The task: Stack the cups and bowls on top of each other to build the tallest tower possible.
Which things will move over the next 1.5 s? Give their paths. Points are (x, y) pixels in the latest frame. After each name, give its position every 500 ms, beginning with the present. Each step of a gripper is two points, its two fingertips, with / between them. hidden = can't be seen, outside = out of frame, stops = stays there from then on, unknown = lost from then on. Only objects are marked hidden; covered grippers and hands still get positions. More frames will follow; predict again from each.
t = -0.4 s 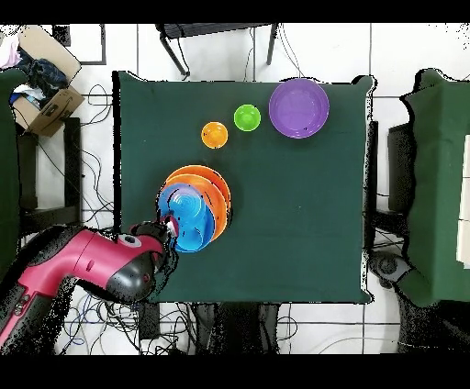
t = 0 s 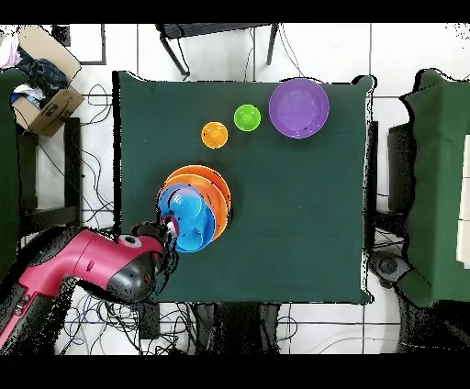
translucent blue cup: (186, 203) (190, 207) (194, 214) (193, 218)
gripper: (168, 213)/(168, 213) (170, 215)/(170, 215) (175, 224)/(175, 224) (175, 227)/(175, 227)

